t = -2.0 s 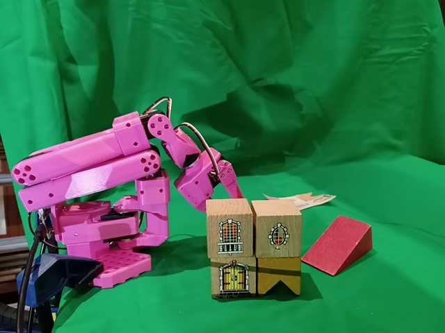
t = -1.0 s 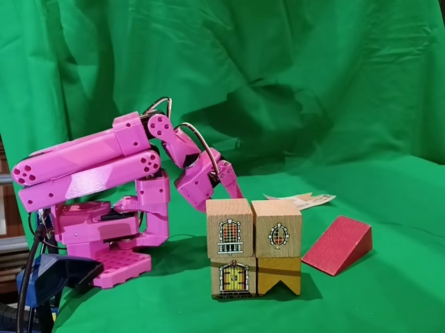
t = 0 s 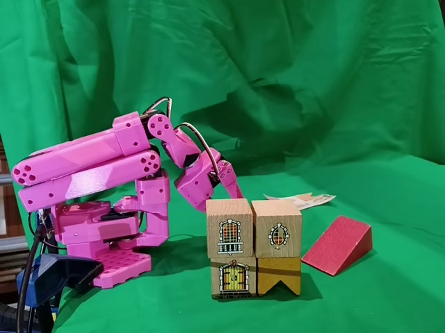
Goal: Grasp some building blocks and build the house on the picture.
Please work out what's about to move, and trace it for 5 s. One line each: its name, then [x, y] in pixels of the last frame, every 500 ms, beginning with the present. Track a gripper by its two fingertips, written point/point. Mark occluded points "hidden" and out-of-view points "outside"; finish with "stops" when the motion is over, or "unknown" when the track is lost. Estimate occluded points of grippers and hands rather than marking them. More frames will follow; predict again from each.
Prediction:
pink robot gripper: [241, 228]/[246, 223] [238, 218]/[244, 213] [243, 198]/[249, 193] [259, 166]/[264, 161] [274, 146]/[280, 140] [281, 135]/[286, 131] [285, 143]/[289, 142] [292, 154]/[296, 153] [302, 166]/[307, 166] [311, 176]/[316, 176] [317, 179]/[322, 180]

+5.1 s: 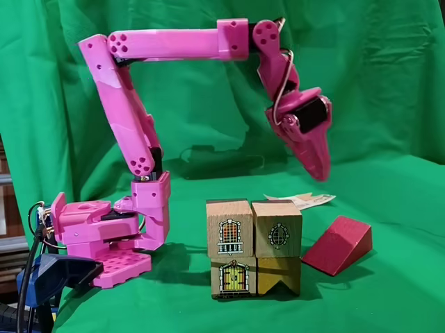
pink robot gripper: [318, 180]/[323, 180] [334, 213]/[338, 215] [344, 231]/[354, 239] [350, 231]/[367, 241] [345, 231]/[366, 241] [341, 231]/[365, 242] [340, 231]/[368, 244] [341, 231]/[379, 247] [344, 227]/[383, 241] [347, 224]/[387, 235] [345, 221]/[386, 232]

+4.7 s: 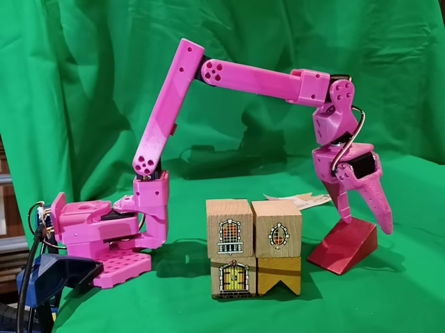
red wedge roof block: [345, 246] [345, 244] [344, 243] [344, 242] [344, 242] [345, 242] [349, 243] [350, 243] [349, 235] [348, 225] [346, 215]
pink robot gripper: [348, 222]/[389, 233] [344, 221]/[384, 231] [340, 219]/[380, 230] [335, 221]/[375, 232] [330, 225]/[370, 236] [341, 219]/[383, 230] [346, 222]/[388, 236] [341, 234]/[382, 251] [339, 229]/[378, 246] [337, 220]/[375, 236] [335, 211]/[372, 225]

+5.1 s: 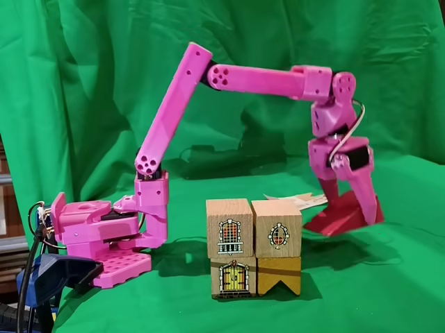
red wedge roof block: [346, 213] [355, 199] [364, 185] [363, 166] [347, 141] [325, 123] [301, 128] [278, 142] [268, 148] [266, 146] [265, 157]
pink robot gripper: [335, 210]/[371, 223] [343, 196]/[380, 207] [351, 182]/[388, 191] [349, 164]/[387, 171] [332, 140]/[369, 145] [312, 124]/[347, 128] [290, 128]/[322, 134] [270, 142]/[297, 151] [260, 147]/[287, 157] [257, 146]/[286, 155] [259, 157]/[281, 169]

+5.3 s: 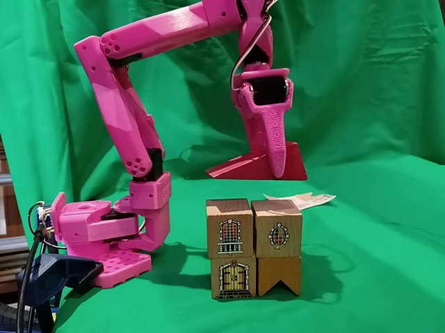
red wedge roof block: [264, 164] [261, 174] [259, 181] [258, 183] [257, 186] [257, 187] [257, 187] [257, 190] [258, 194] stops
pink robot gripper: [261, 164]/[278, 177] [261, 175]/[274, 189] [261, 183]/[272, 198] [261, 185]/[272, 200] [260, 187]/[270, 203] [259, 189]/[269, 205] [259, 189]/[269, 205] [260, 188]/[269, 204] [260, 188]/[270, 203] [261, 183]/[272, 195] [260, 159]/[272, 164]

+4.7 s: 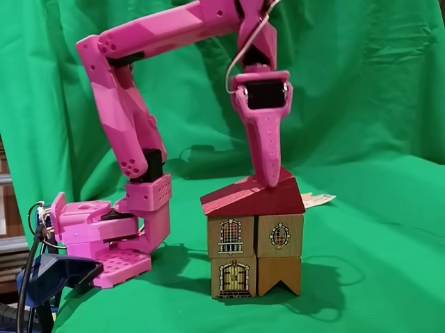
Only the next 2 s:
pink robot gripper: [261, 179]/[272, 187] [259, 146]/[273, 148] [255, 135]/[271, 136] [251, 130]/[267, 129] [246, 129]/[260, 127]

